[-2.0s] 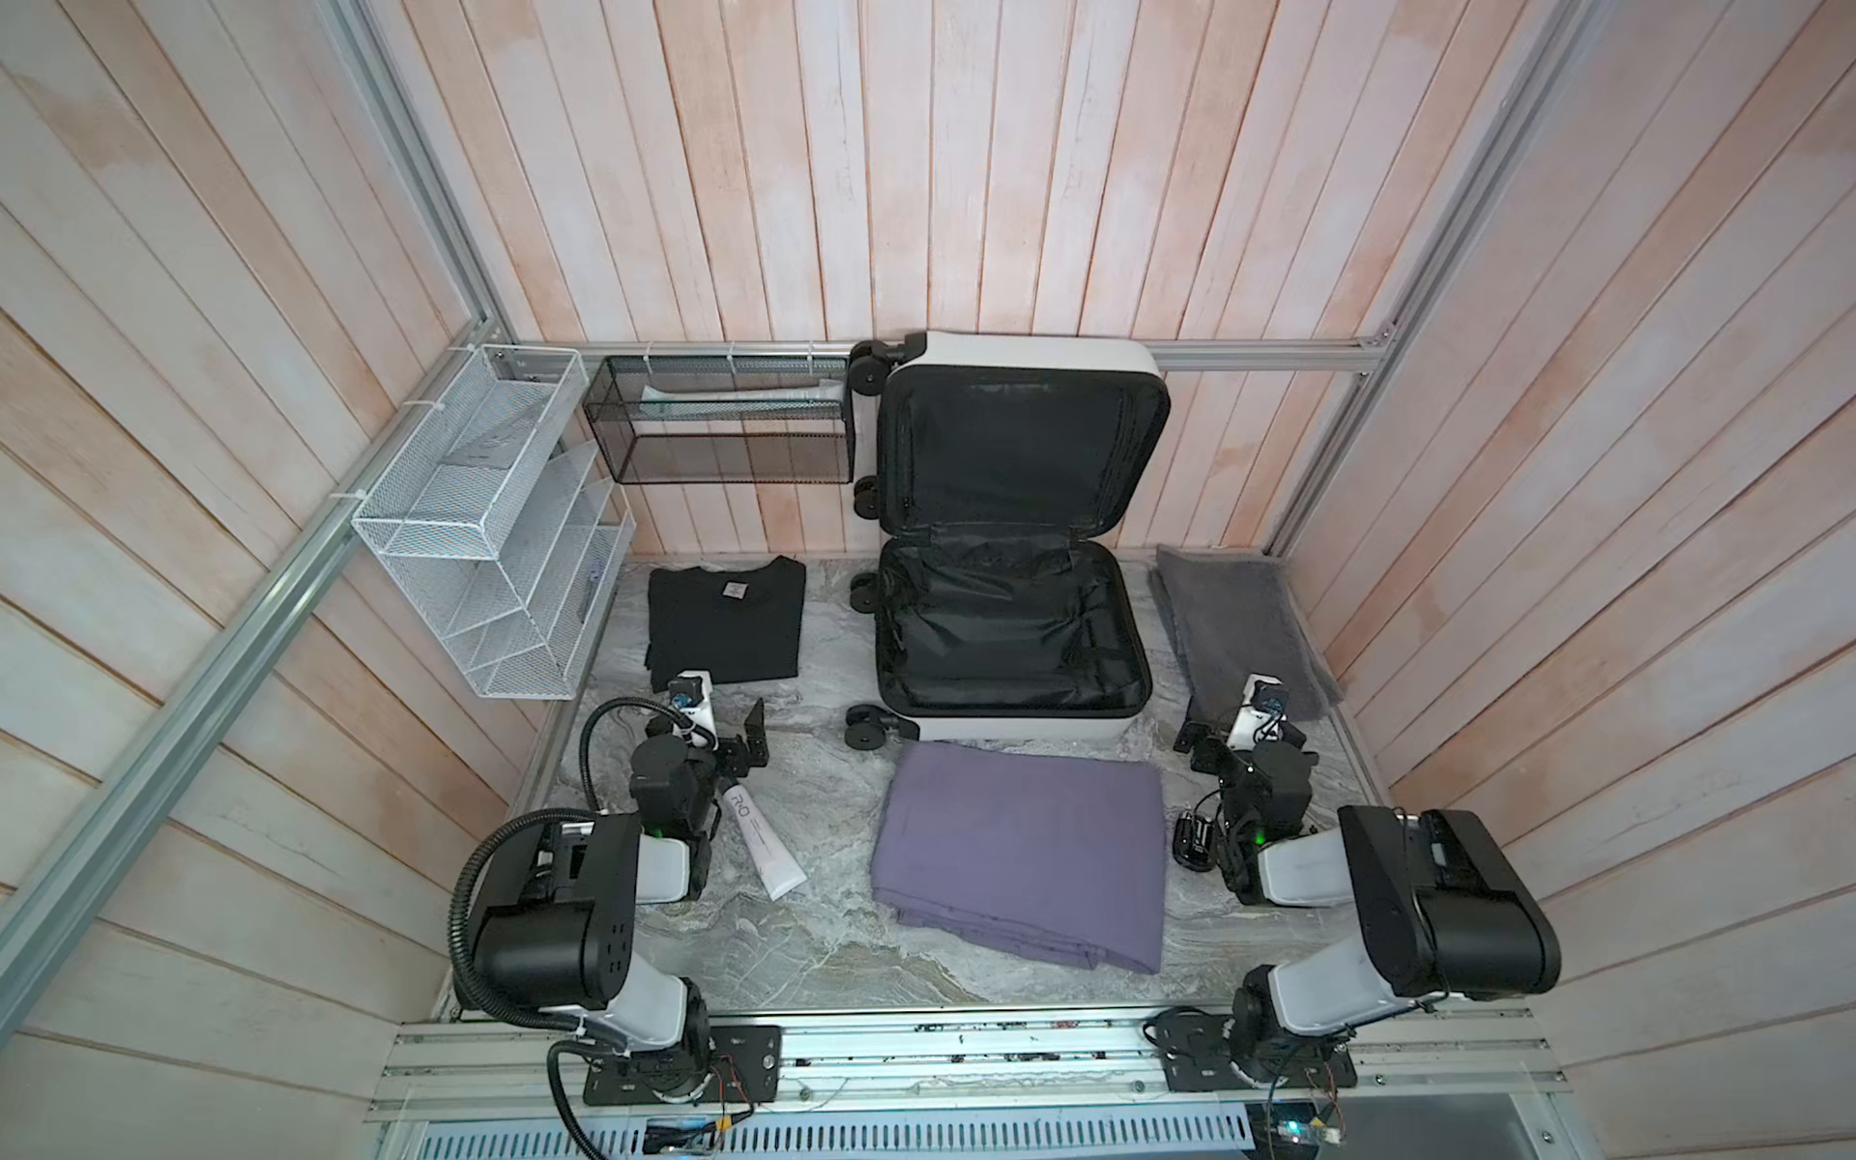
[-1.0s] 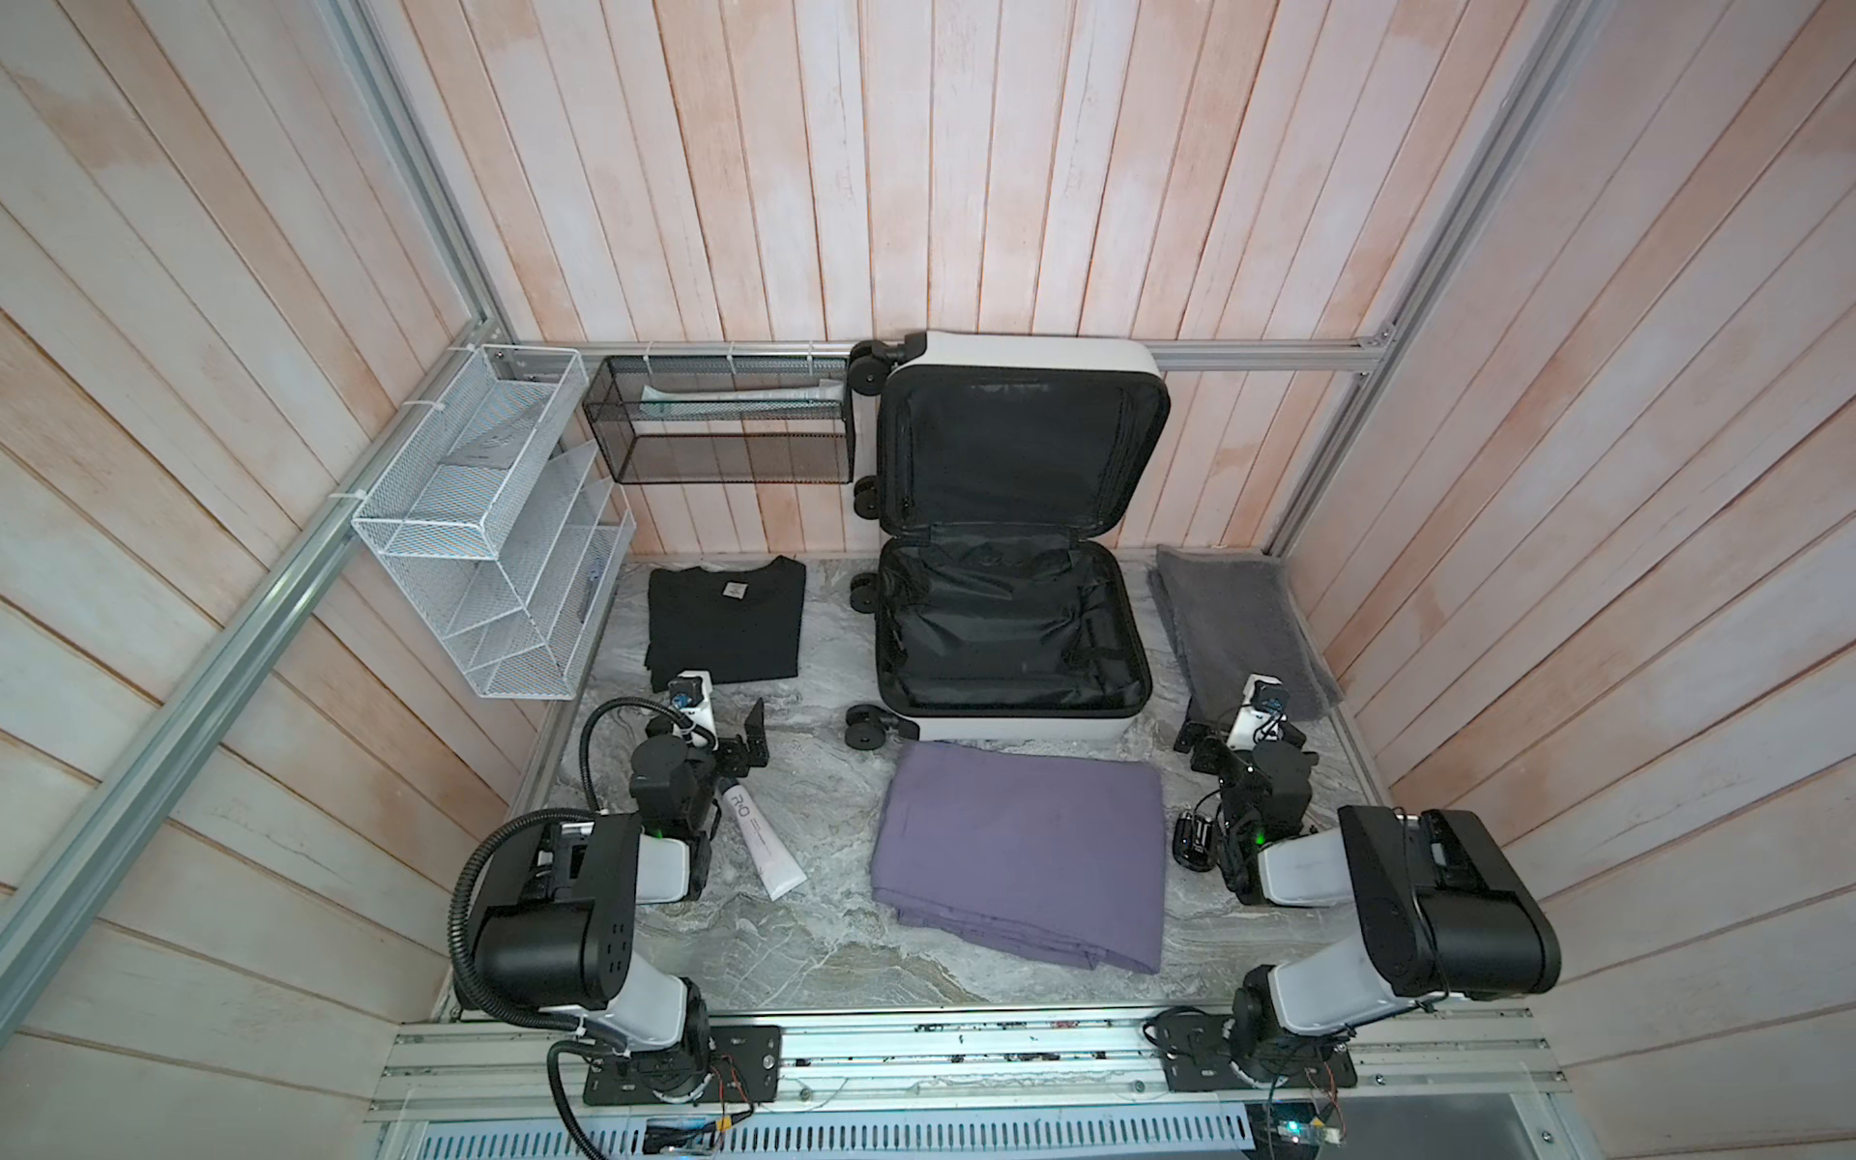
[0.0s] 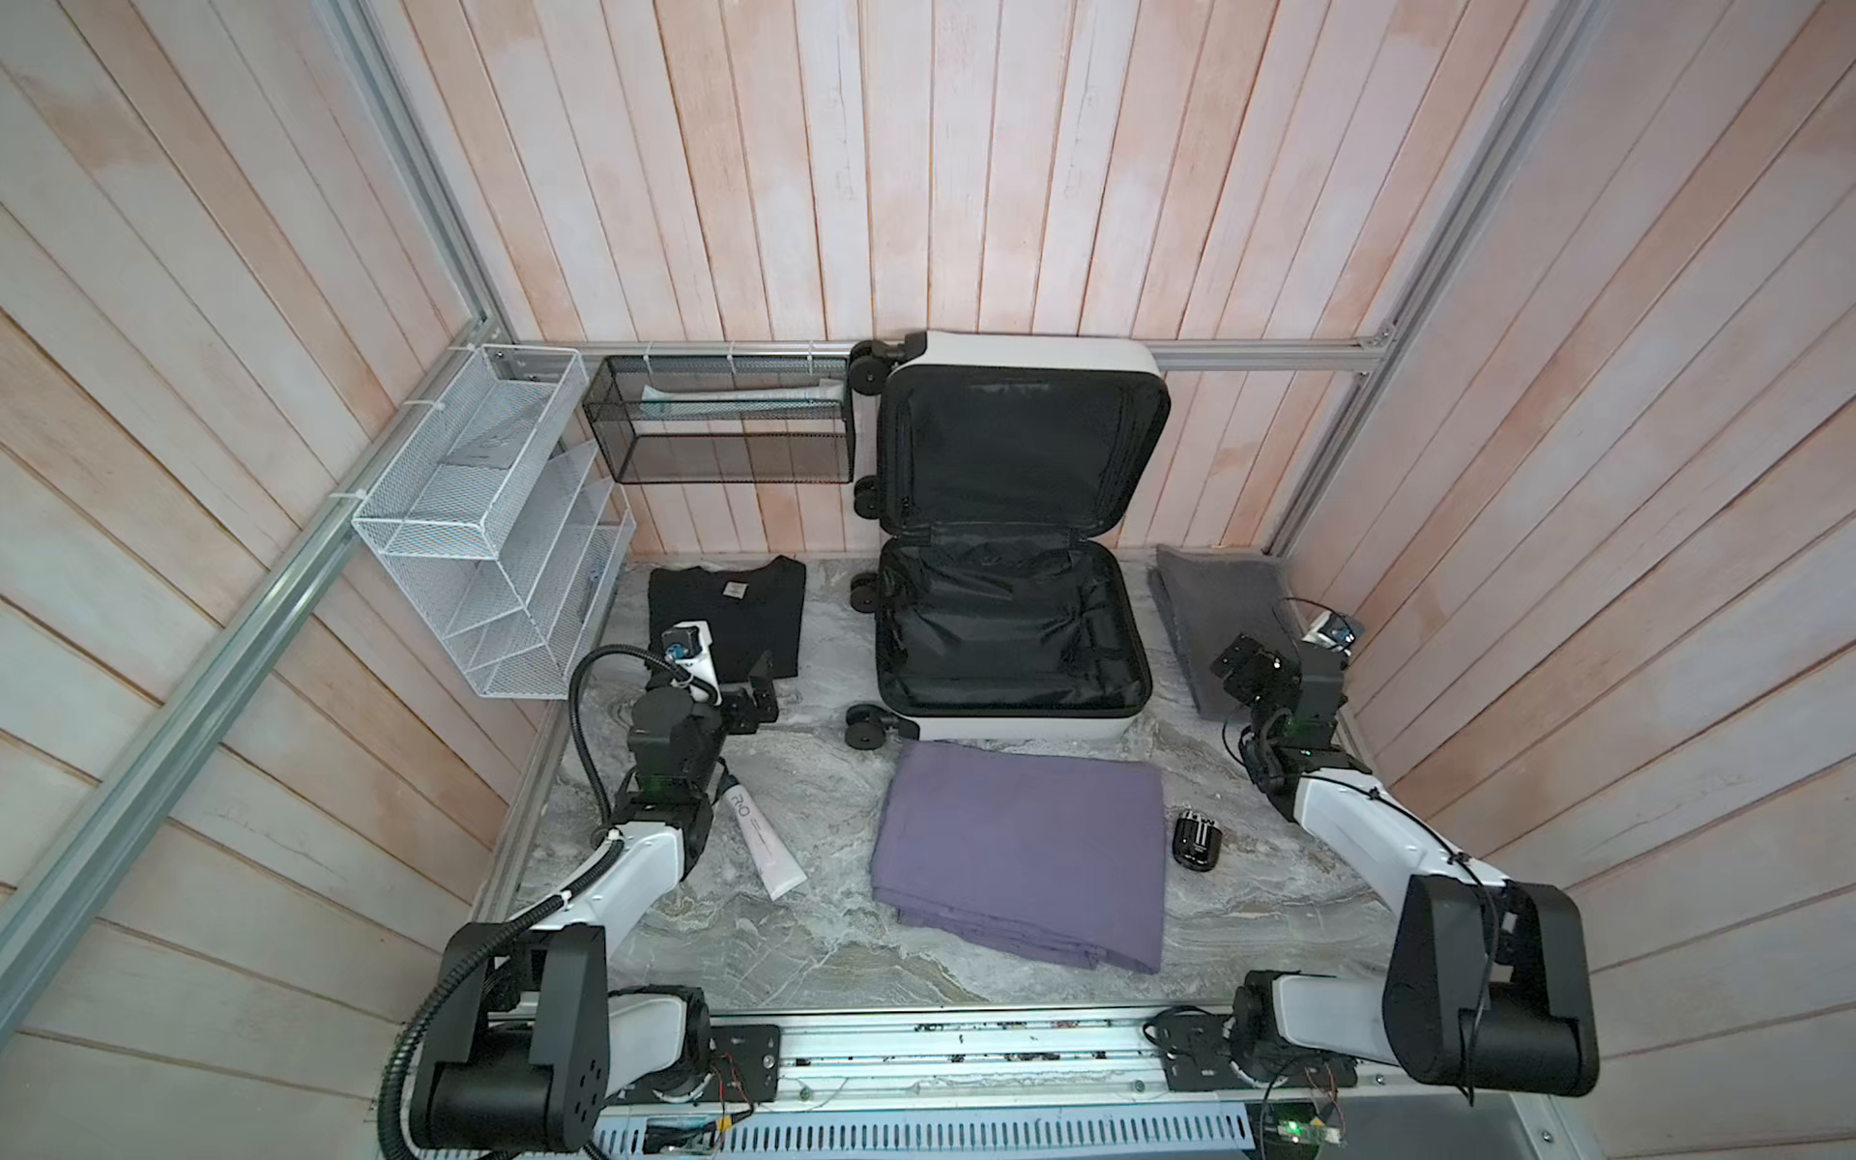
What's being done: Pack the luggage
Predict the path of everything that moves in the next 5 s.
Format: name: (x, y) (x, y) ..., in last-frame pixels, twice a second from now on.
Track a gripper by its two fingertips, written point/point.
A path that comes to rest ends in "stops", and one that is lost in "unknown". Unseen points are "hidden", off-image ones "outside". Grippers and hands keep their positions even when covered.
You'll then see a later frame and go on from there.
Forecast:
white toiletry tube: (763, 841) (763, 841) (763, 841) (763, 841) (764, 843) (766, 846) (782, 796) (803, 728) (824, 696) (896, 644) (954, 632)
left gripper: (676, 655)/(769, 652) (700, 655)/(761, 648) (719, 739)/(774, 721) (711, 816)/(775, 768) (719, 832)/(762, 793) (728, 824)/(752, 803) (744, 772)/(766, 753) (766, 705)/(786, 687) (783, 673)/(800, 655) (858, 615)/(876, 600) (915, 612)/(931, 596)
right gripper: (1215, 664)/(1256, 641) (1155, 693)/(1186, 655) (957, 743)/(977, 702) (887, 766)/(907, 727) (874, 771)/(894, 734) (871, 771)/(891, 736) (858, 776)/(872, 747) (841, 739)/(855, 710) (847, 742)/(864, 719) (914, 690)/(931, 670) (977, 671)/(992, 652)

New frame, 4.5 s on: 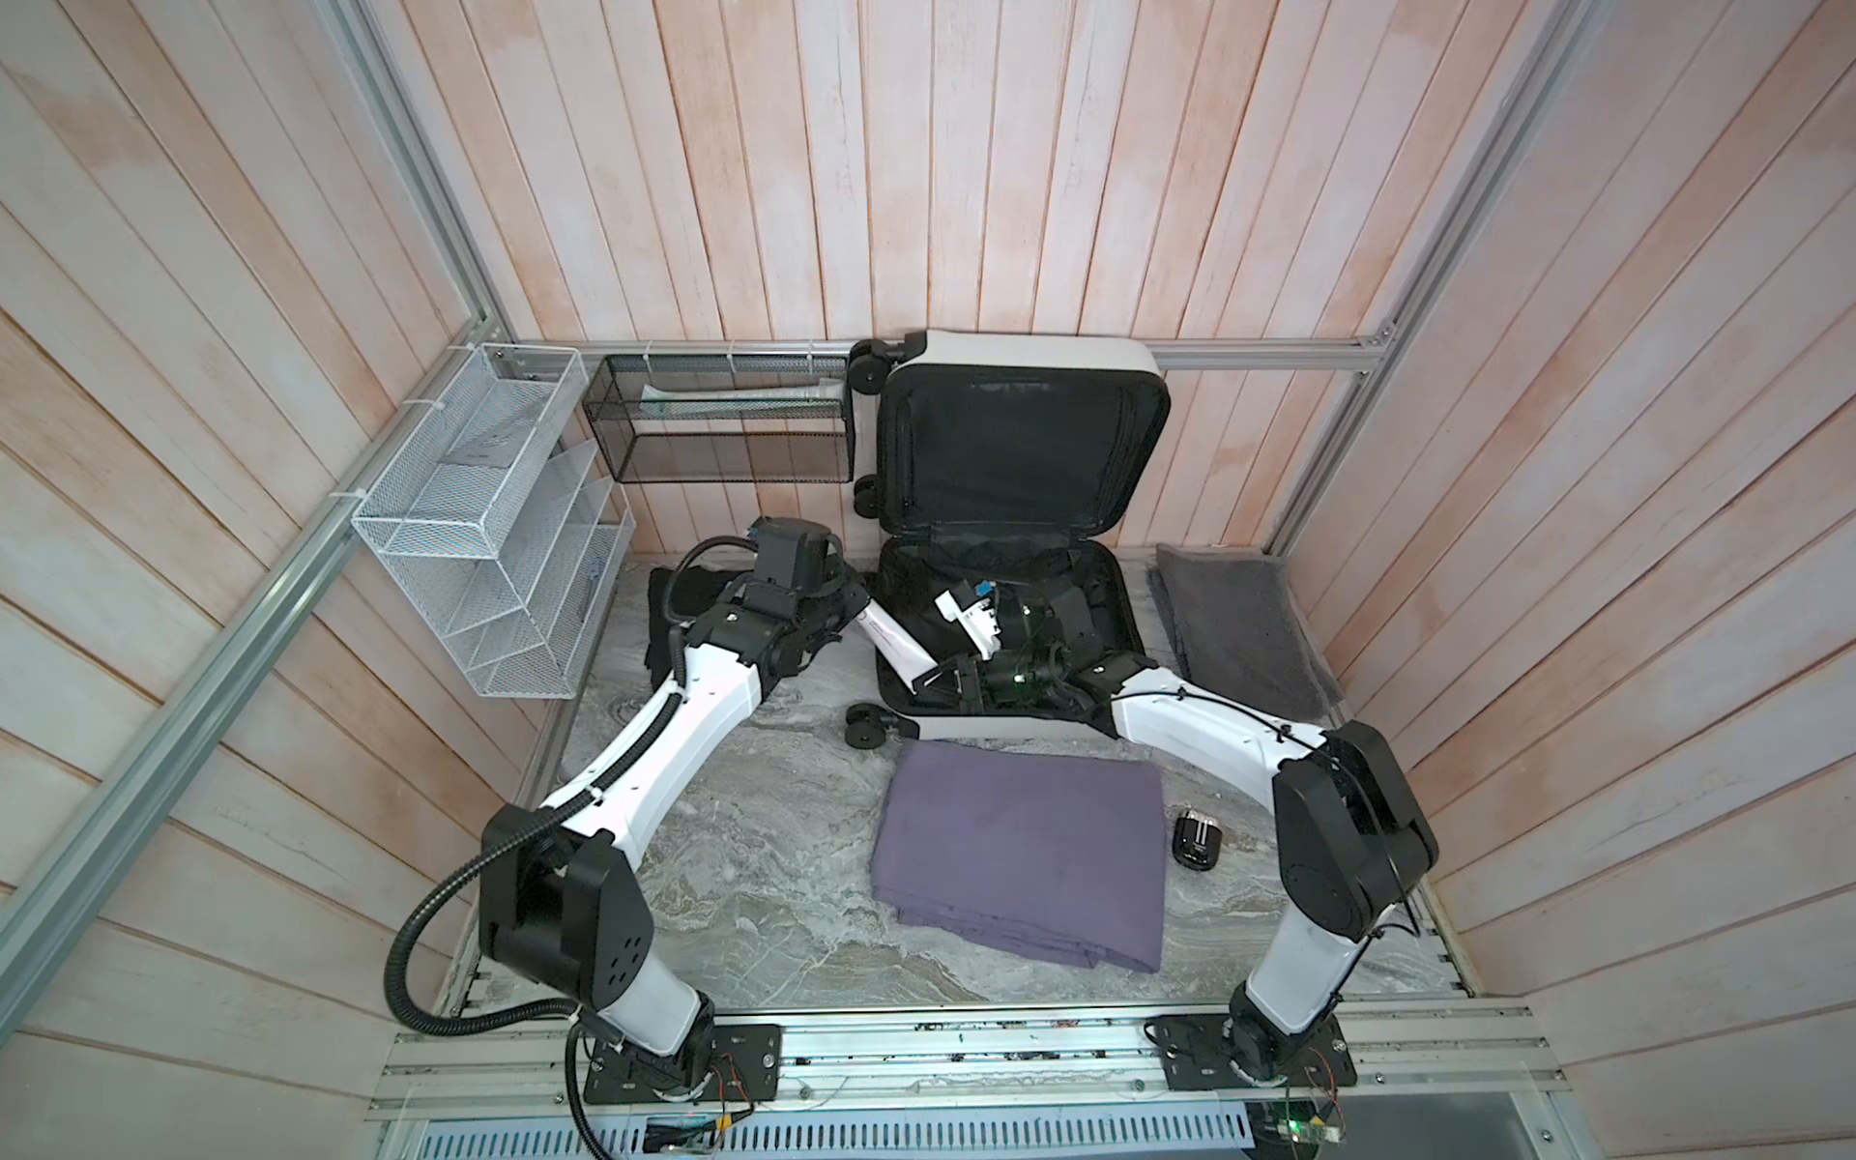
white toiletry tube: (896, 644) (954, 632) (1012, 621) (1003, 635) (1001, 635) (1001, 635) (995, 644) (980, 658) stops
left gripper: (858, 615)/(876, 600) (915, 612)/(931, 596) (971, 609)/(986, 592) (966, 638)/(989, 600) (942, 603)/(974, 568) (890, 615)/(911, 580) (885, 615)/(905, 580) (891, 617)/(909, 584) (937, 626)/(937, 590) (984, 641)/(976, 606) (999, 646)/(988, 611)
right gripper: (914, 690)/(931, 670) (977, 671)/(992, 652) (1041, 652)/(1053, 635) (1064, 644)/(1064, 609) (1003, 600)/(1012, 574) (969, 606)/(980, 580) (951, 623)/(963, 600) (976, 619)/(984, 592) (1071, 683)/(1081, 652) (1141, 809)/(1164, 770) (1163, 842)/(1191, 802)

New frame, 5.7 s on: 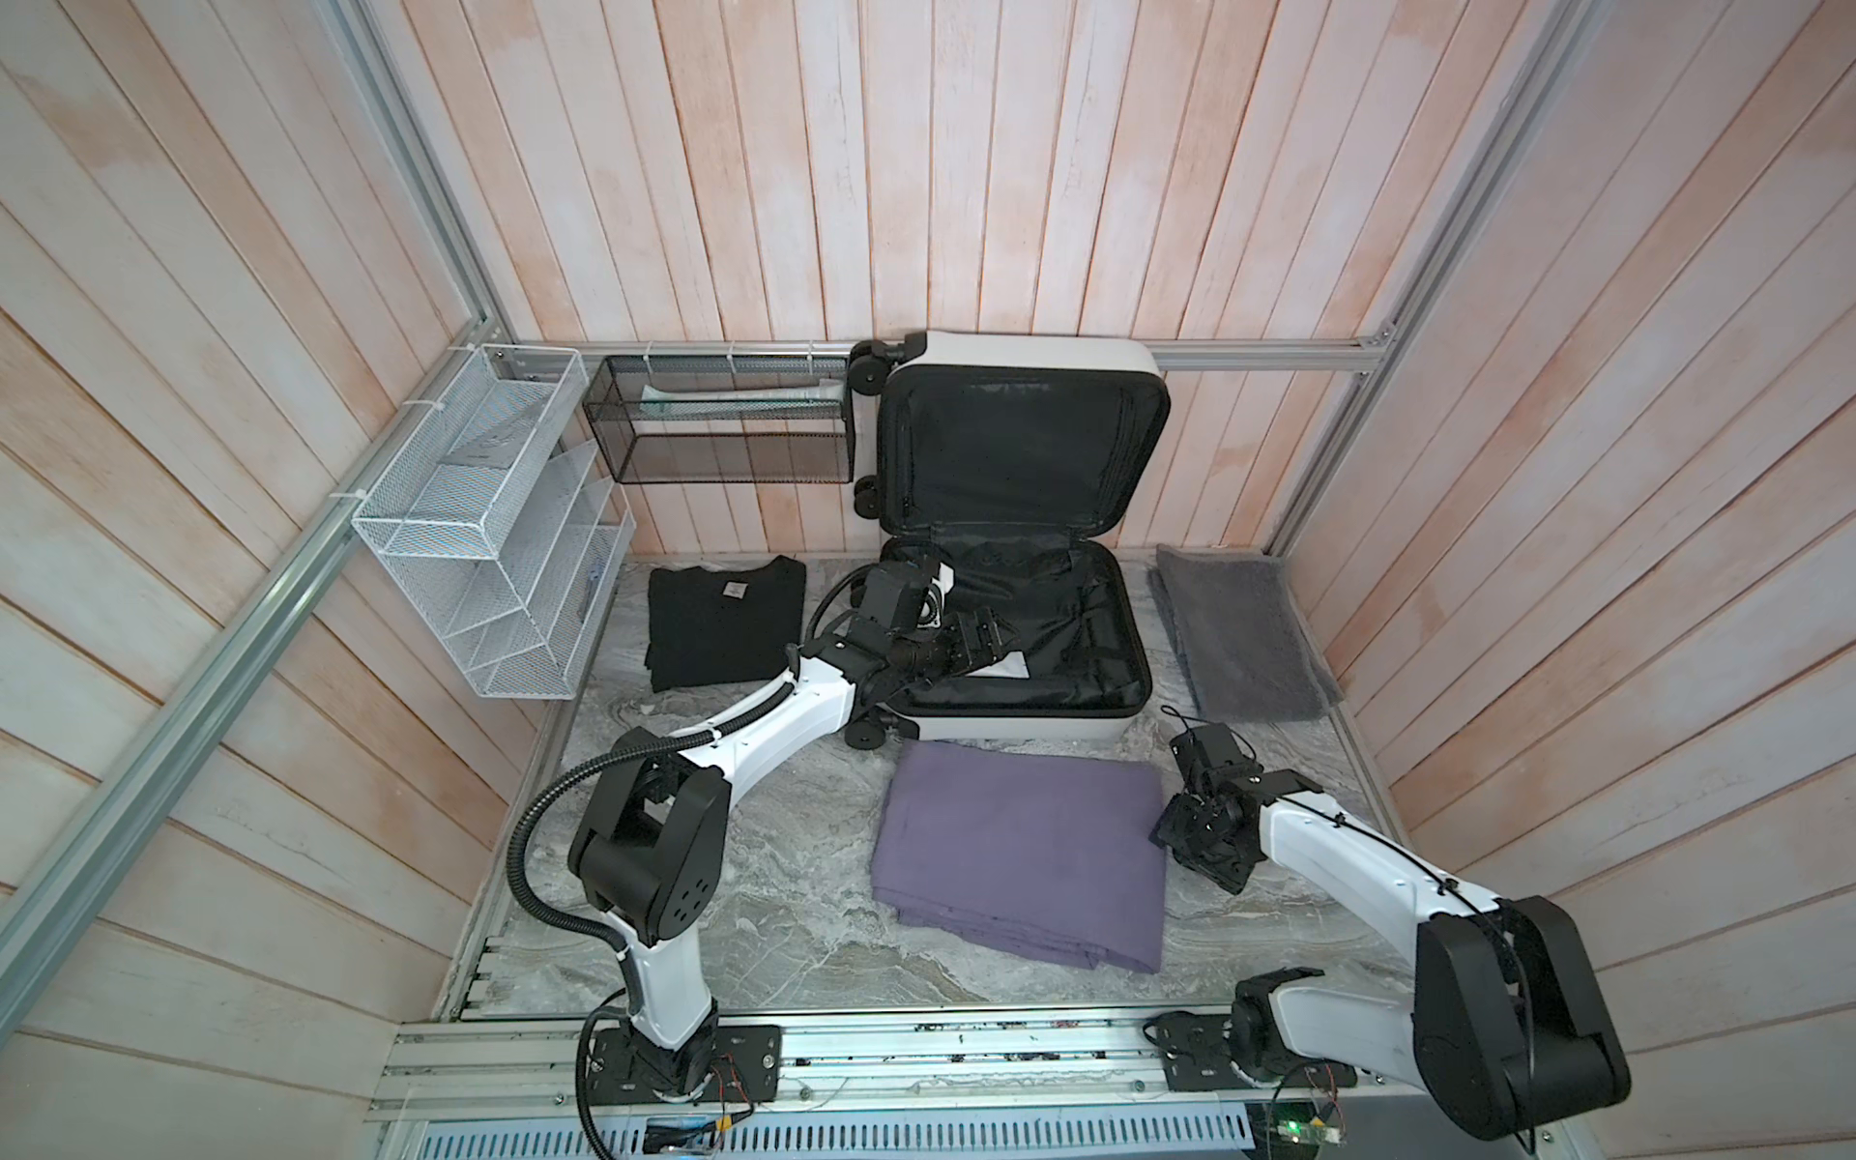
rolled black belt: (1195, 841) (1195, 841) (1195, 839) (1146, 782) (1069, 698) (1027, 661) stops
left gripper: (1006, 647)/(992, 615) (1006, 647)/(992, 615) (1008, 647)/(994, 615) (996, 638)/(983, 606) (977, 628)/(970, 597) (977, 628)/(976, 600) (980, 618)/(980, 592) (985, 618)/(985, 593) (987, 626)/(987, 603) (981, 619)/(981, 594) (963, 614)/(962, 584)
right gripper: (1154, 838)/(1183, 803) (1163, 847)/(1189, 812) (1168, 845)/(1194, 812) (1123, 790)/(1141, 757) (1049, 709)/(1057, 675) (1006, 669)/(1014, 637) (1001, 651)/(1013, 620) (1007, 645)/(1019, 617) (1008, 645)/(1022, 619) (1010, 639)/(1025, 609) (1042, 651)/(1051, 619)

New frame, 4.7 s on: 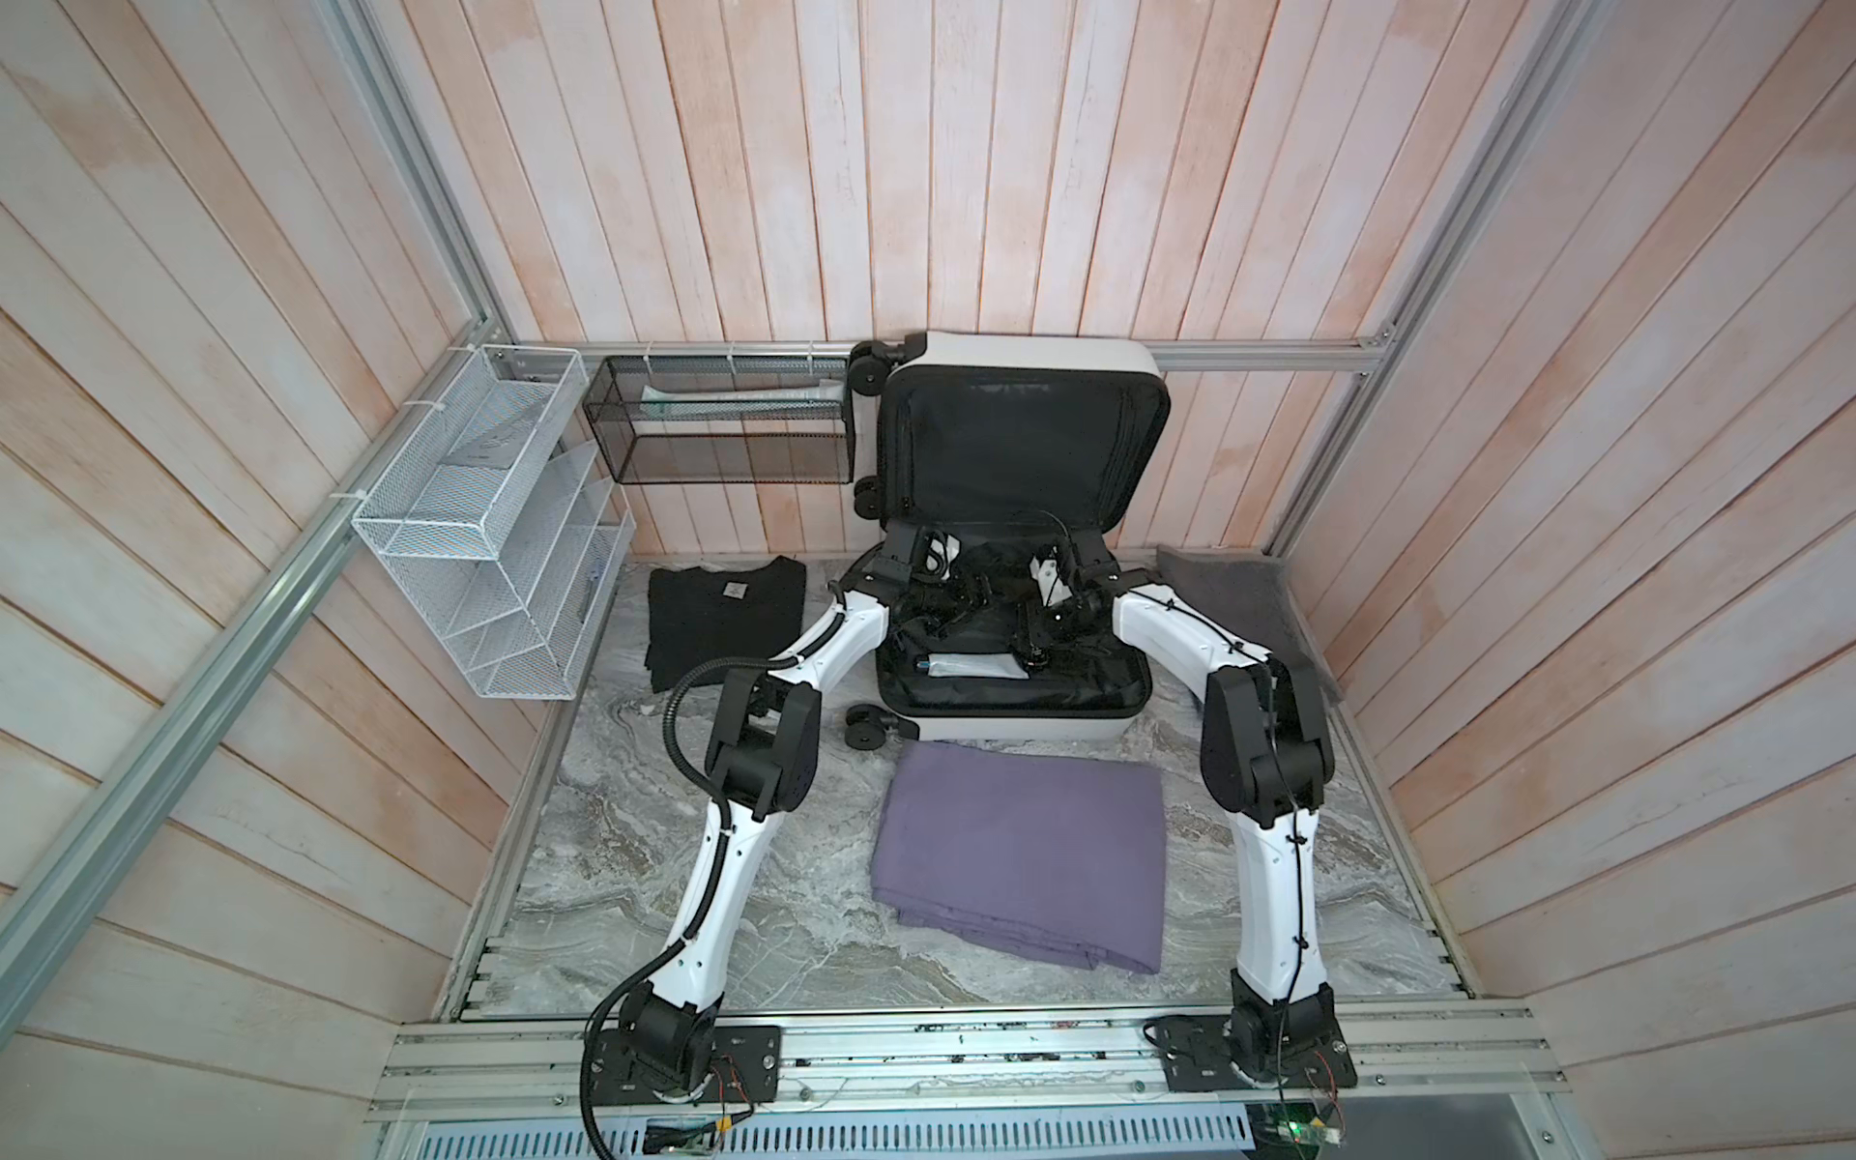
folded purple cloth: (1021, 853) (1021, 853) (1021, 853) (1021, 853) (1021, 853) (1021, 853) (1021, 851) (1017, 811) (1012, 746) (1006, 681) (1009, 600)
left gripper: (977, 612)/(977, 586) (954, 615)/(951, 583) (936, 694)/(934, 665) (918, 773)/(918, 748) (914, 821)/(911, 797) (930, 828)/(926, 808) (931, 829)/(930, 817) (926, 791)/(926, 782) (922, 732)/(922, 723) (918, 673)/(918, 664) (934, 592)/(934, 583)
right gripper: (1012, 635)/(1027, 603) (1061, 661)/(1067, 629) (1090, 728)/(1096, 703) (1119, 795)/(1125, 777) (1134, 837)/(1141, 822) (1131, 845)/(1138, 832) (1131, 846)/(1133, 836) (1125, 799)/(1125, 790) (1116, 723)/(1116, 715) (1106, 648)/(1106, 639) (1102, 560)/(1105, 551)

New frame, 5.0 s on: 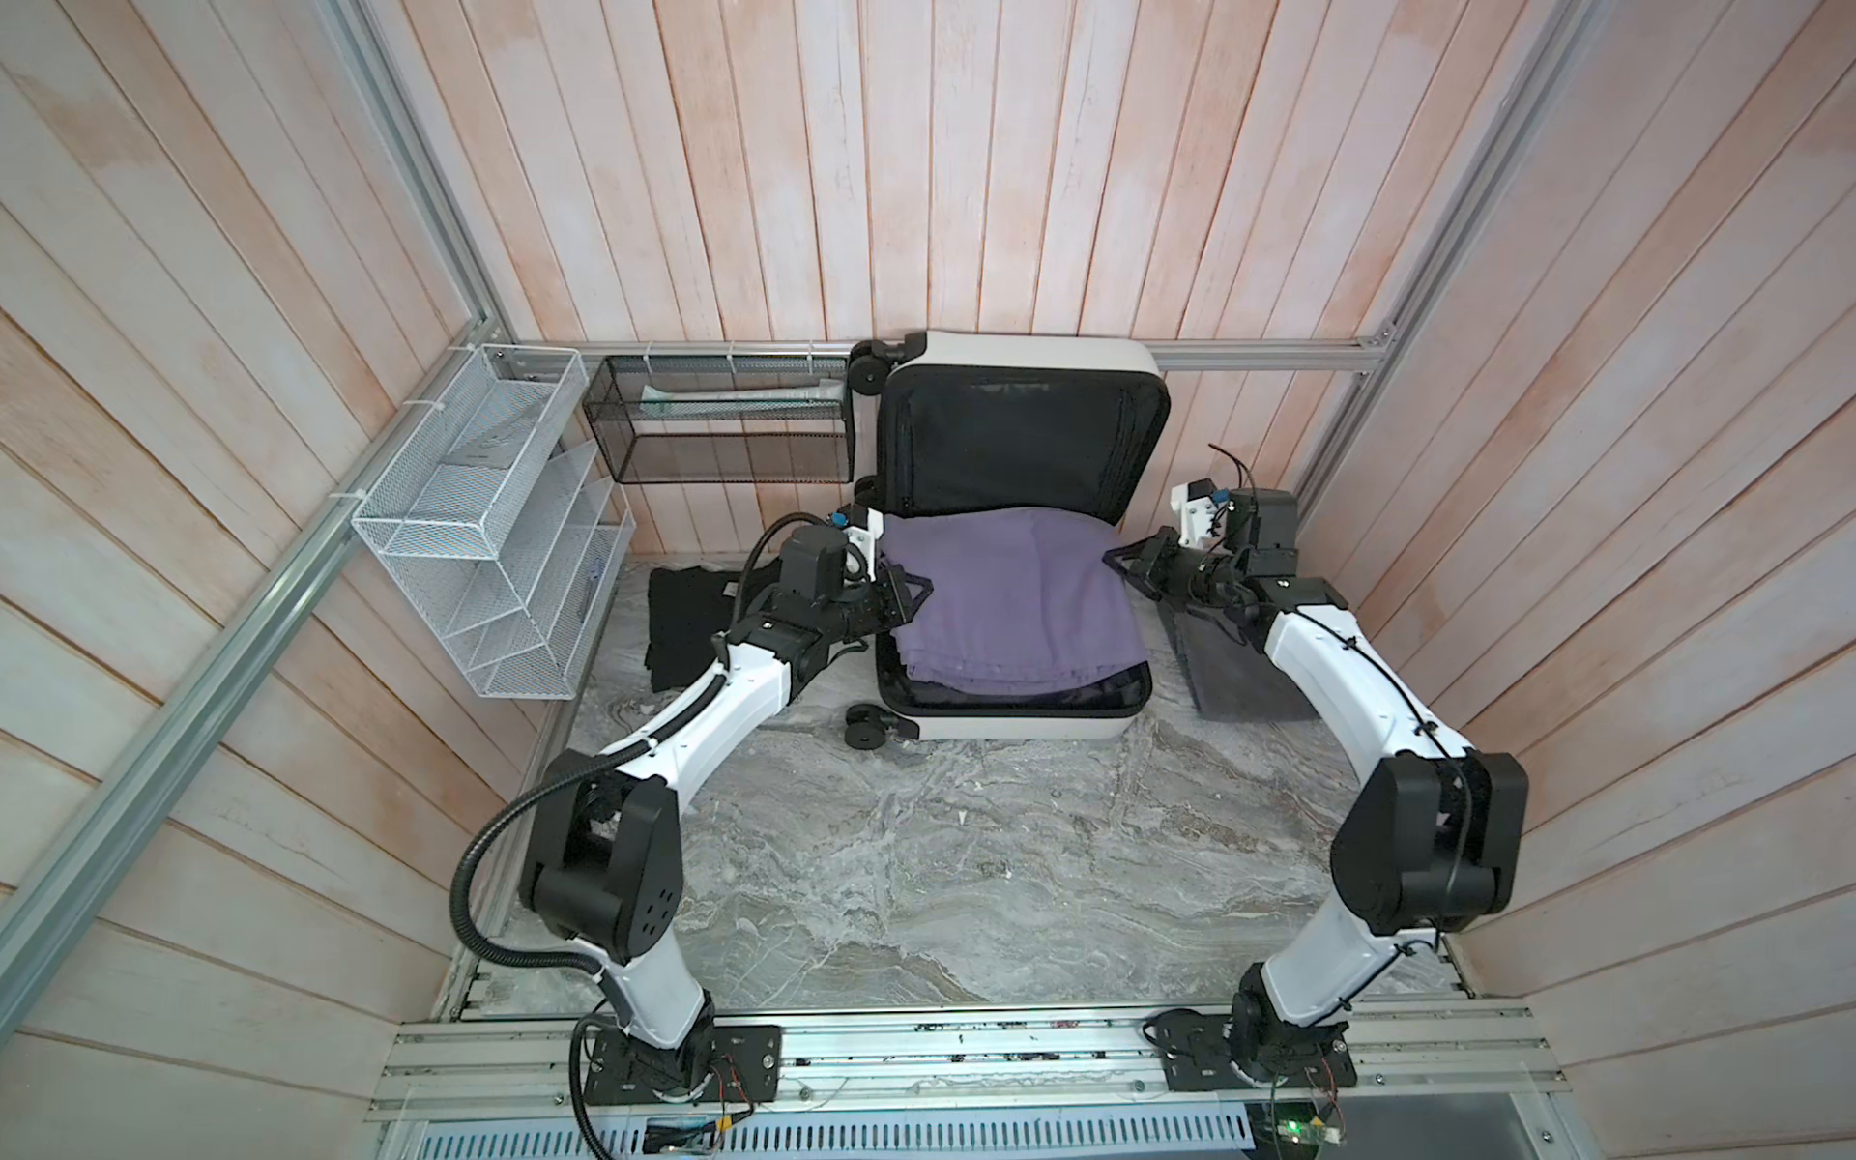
left gripper: (934, 592)/(934, 583) (926, 615)/(926, 606) (940, 603)/(940, 577) (934, 552)/(927, 521) (972, 604)/(969, 585) (974, 609)/(971, 594) (977, 609)/(974, 597) (977, 612)/(974, 600) (977, 612)/(974, 600) (977, 612)/(974, 600) (969, 585)/(966, 570)
right gripper: (1102, 560)/(1105, 551) (1094, 596)/(1095, 587) (1090, 606)/(1096, 586) (1103, 560)/(1112, 537) (1069, 570)/(1072, 548) (1061, 565)/(1067, 548) (1067, 577)/(1070, 565) stops

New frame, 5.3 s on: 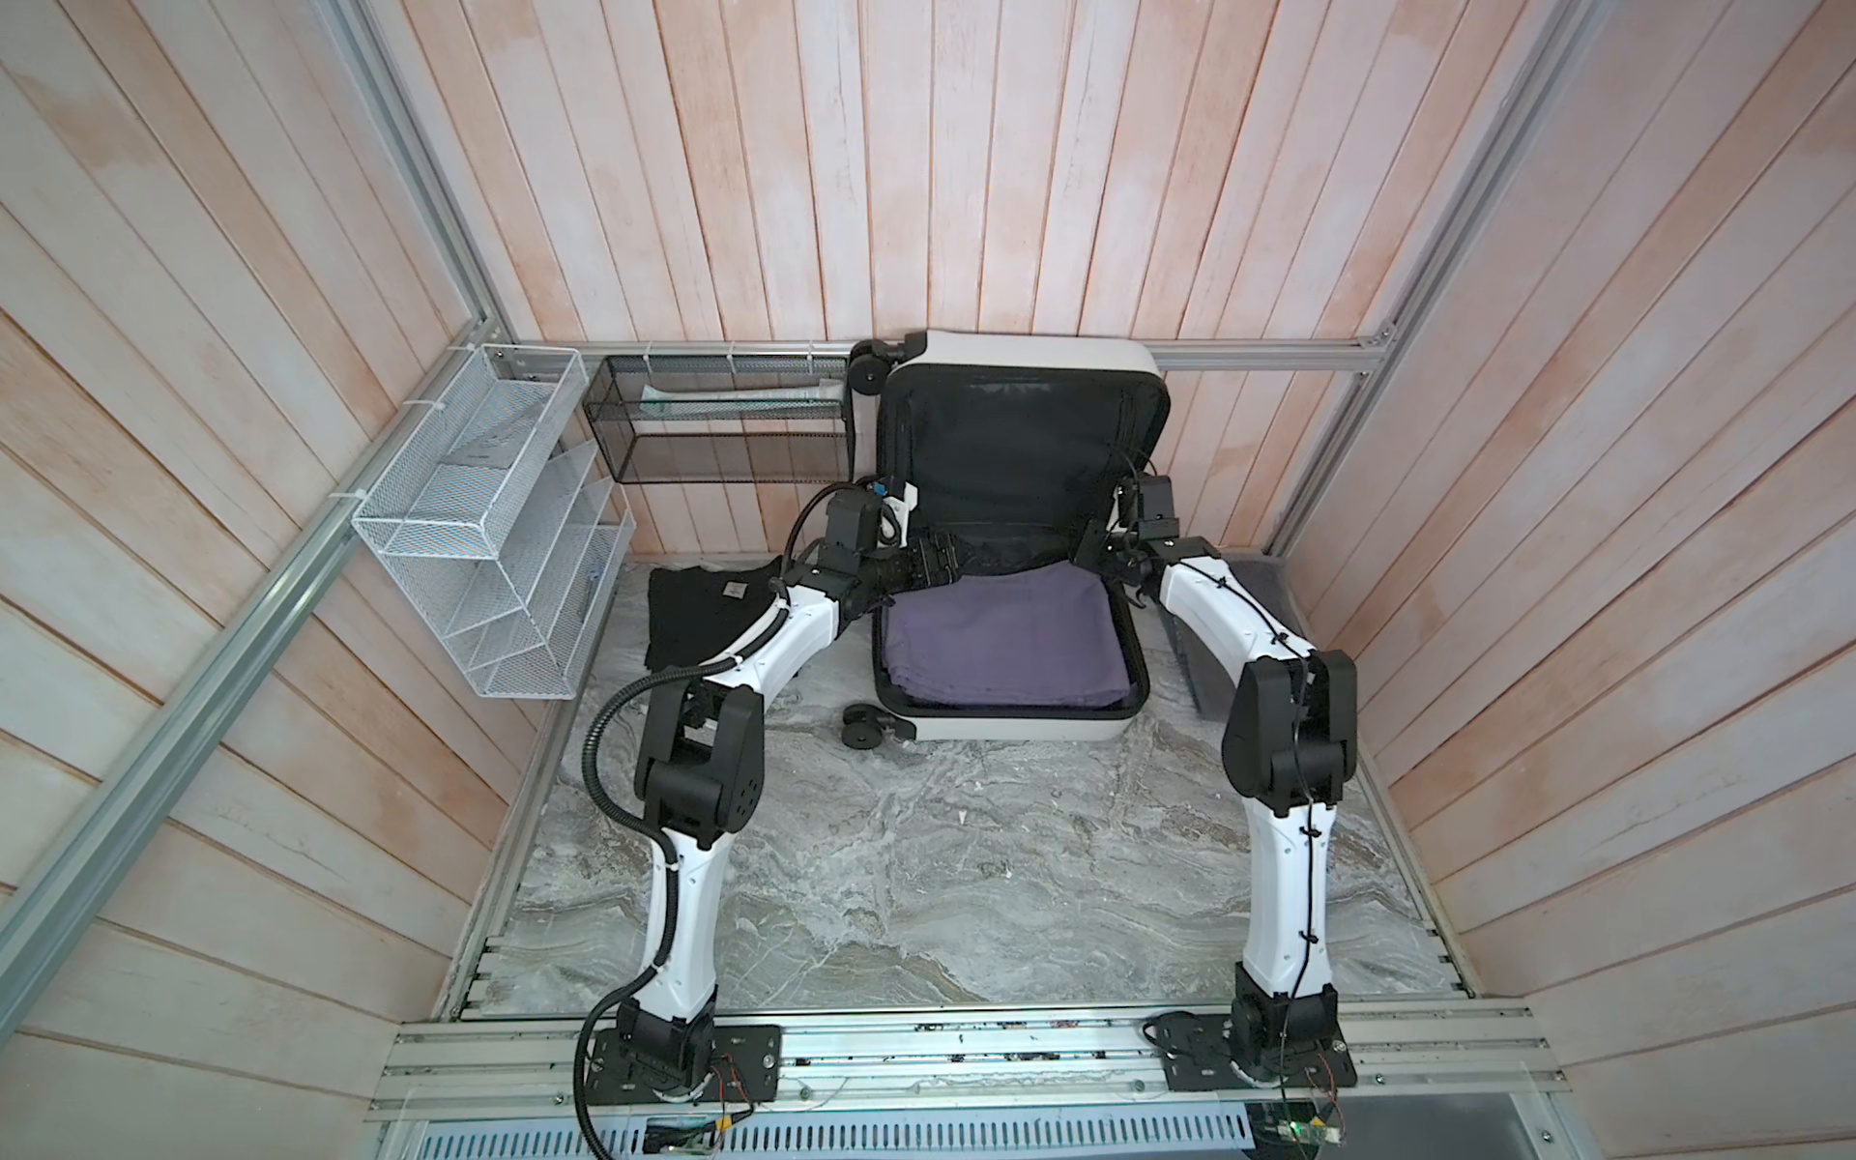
folded black T-shirt: (725, 623) (725, 623) (725, 623) (725, 623) (725, 623) (725, 623) (725, 623) (725, 628) (724, 652) (729, 710) (739, 754)
left gripper: (963, 565)/(960, 548) (971, 589)/(969, 574) (974, 602)/(969, 587) (974, 660)/(969, 645) (977, 640)/(971, 626) (883, 609)/(875, 590) (813, 598)/(804, 572) (800, 620)/(793, 593) (792, 655)/(785, 628) (796, 713)/(784, 683) (803, 757)/(786, 725)
right gripper: (1076, 565)/(1082, 551) (1067, 589)/(1073, 574) (1078, 584)/(1083, 569) (1074, 637)/(1080, 625) (1065, 652)/(1071, 640) (1061, 611)/(1067, 598) (1046, 597)/(1053, 583) (1038, 606)/(1047, 593) (1041, 602)/(1050, 590) (1010, 620)/(1018, 608) (963, 650)/(971, 638)

